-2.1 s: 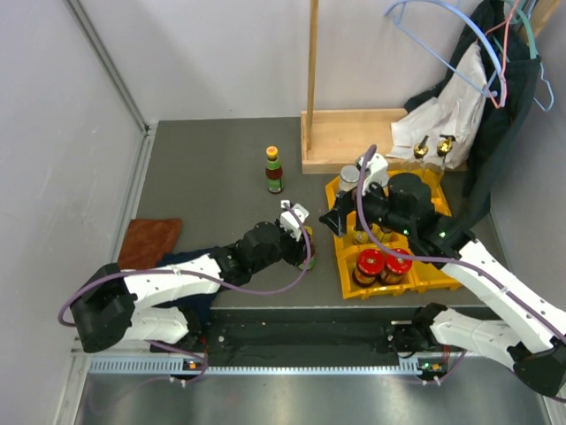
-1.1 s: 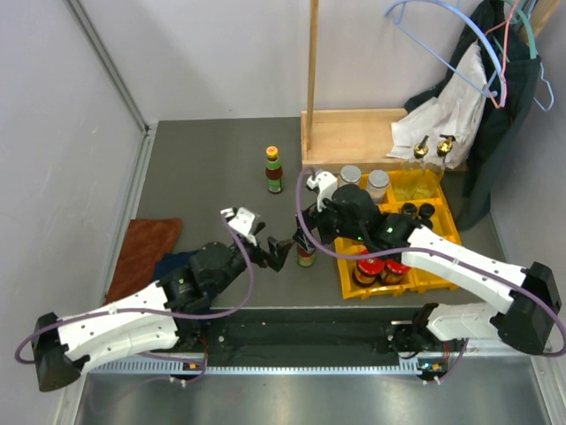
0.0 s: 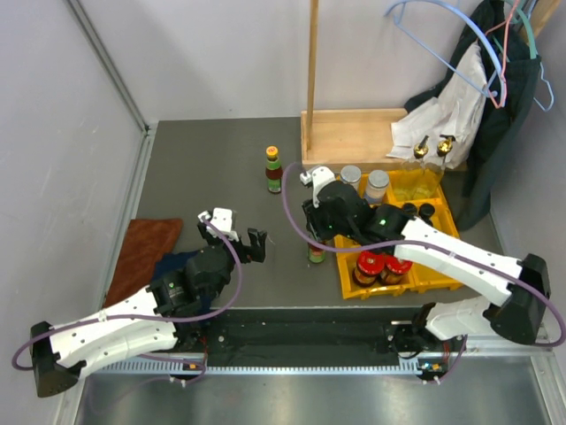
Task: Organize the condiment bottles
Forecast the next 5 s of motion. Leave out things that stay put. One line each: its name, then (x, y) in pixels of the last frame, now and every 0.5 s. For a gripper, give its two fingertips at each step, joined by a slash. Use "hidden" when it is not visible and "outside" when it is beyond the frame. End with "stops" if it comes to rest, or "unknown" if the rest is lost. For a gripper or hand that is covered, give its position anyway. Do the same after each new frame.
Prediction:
sauce bottle with yellow cap: (316, 242) (387, 232) (444, 229) (440, 253) hidden hidden (428, 257) (428, 257) (428, 257) hidden (428, 257)
robot's right gripper: (309, 225)/(318, 220) (384, 184)/(396, 182) (459, 206)/(473, 210) (447, 229)/(459, 233) (434, 241)/(445, 246) (425, 234)/(449, 246) (424, 212)/(459, 229) (352, 192)/(385, 190) (279, 164)/(309, 150) (256, 158)/(282, 143) (254, 161)/(279, 149)

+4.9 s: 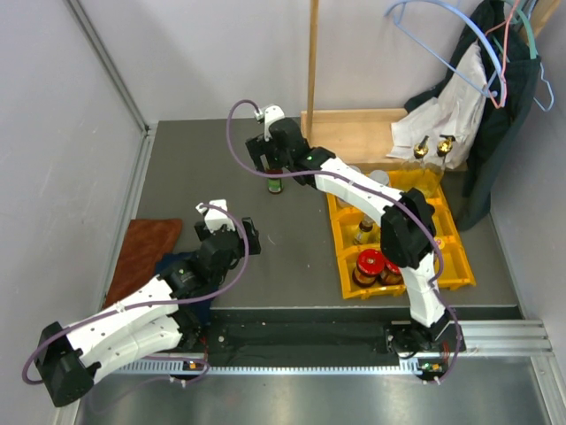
sauce bottle with yellow cap: (274, 170) (279, 168) (289, 164) (299, 160) (364, 164) (398, 197) (424, 224) (450, 252) (448, 258) hidden (447, 259)
robot's right gripper: (254, 162)/(280, 149) (258, 161)/(275, 152) (266, 159)/(275, 155) (286, 149)/(295, 145) (367, 139)/(380, 138) (437, 184)/(451, 186) (470, 205)/(483, 211) (466, 229)/(477, 236) (461, 232)/(471, 240) (461, 234)/(470, 243) (460, 219)/(482, 242)

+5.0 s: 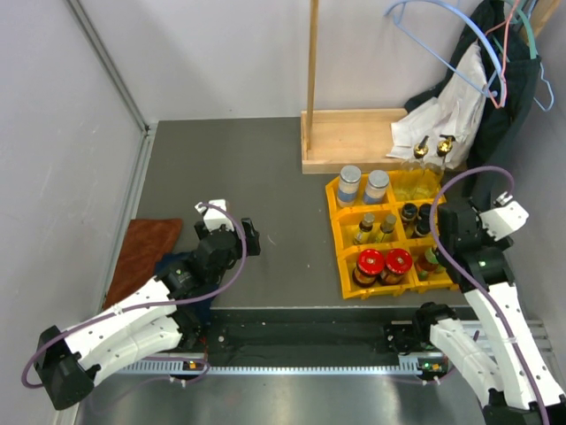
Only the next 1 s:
robot's right gripper: (460, 220)/(481, 243) (434, 202)/(467, 221) (387, 197)/(419, 203)

